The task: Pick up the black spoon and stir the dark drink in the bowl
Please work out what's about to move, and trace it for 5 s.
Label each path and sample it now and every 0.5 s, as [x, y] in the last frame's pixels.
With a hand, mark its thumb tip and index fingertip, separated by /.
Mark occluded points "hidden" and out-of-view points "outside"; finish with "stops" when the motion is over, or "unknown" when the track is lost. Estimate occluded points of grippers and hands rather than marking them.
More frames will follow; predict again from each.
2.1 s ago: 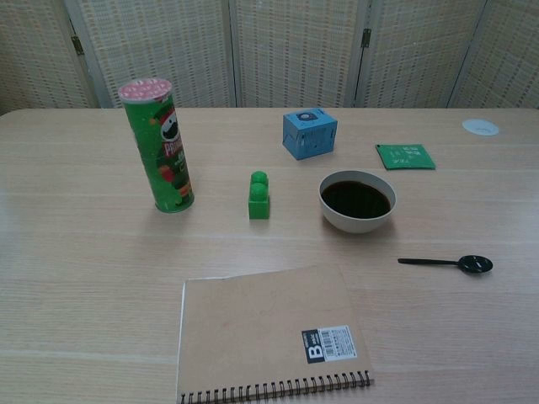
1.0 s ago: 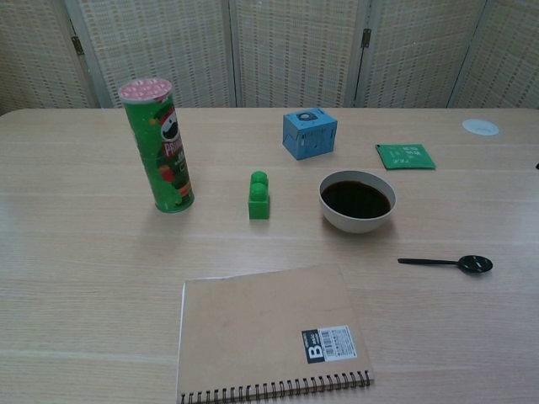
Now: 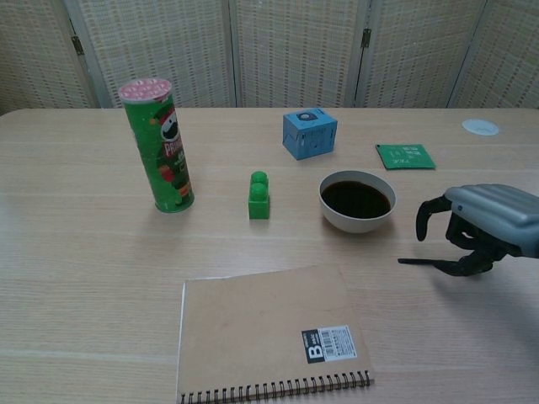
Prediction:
black plastic spoon: [451, 263] [451, 263] [451, 265] [453, 268] [457, 273] [457, 273] [455, 270] [454, 269] [452, 244] [446, 197] [365, 183]
robot hand: [434, 263]/[421, 239] [420, 269]/[410, 249] [422, 274]/[414, 259] [437, 280]/[427, 265] [456, 279]/[443, 264] [440, 289]/[426, 276] [434, 288]/[426, 280] [433, 286]/[428, 281] [428, 253]/[423, 247] [419, 193]/[414, 186] [350, 170]/[345, 165]

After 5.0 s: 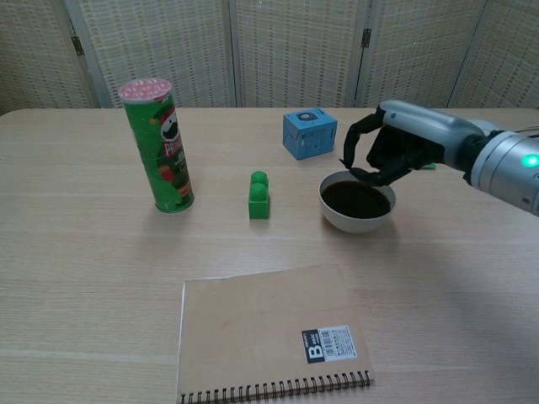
black plastic spoon: [366, 183] [341, 180] [349, 194] [347, 193] [327, 188] [349, 199] [361, 192] [338, 191] [354, 200] [348, 190] [327, 193]
robot hand: [351, 171]/[347, 165] [328, 164]/[323, 160] [335, 176]/[330, 173] [334, 178]/[329, 175] [314, 174]/[309, 171] [334, 183]/[329, 179] [347, 177]/[342, 174] [324, 176]/[319, 173] [340, 183]/[335, 180] [332, 175]/[327, 172] [311, 180]/[305, 178]

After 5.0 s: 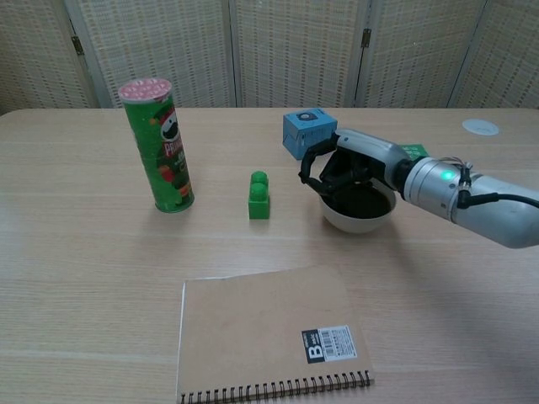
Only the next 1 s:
black plastic spoon: [326, 194] [354, 200] [351, 190]
robot hand: [309, 181]/[303, 178] [338, 185]/[333, 182] [335, 174]/[330, 172]

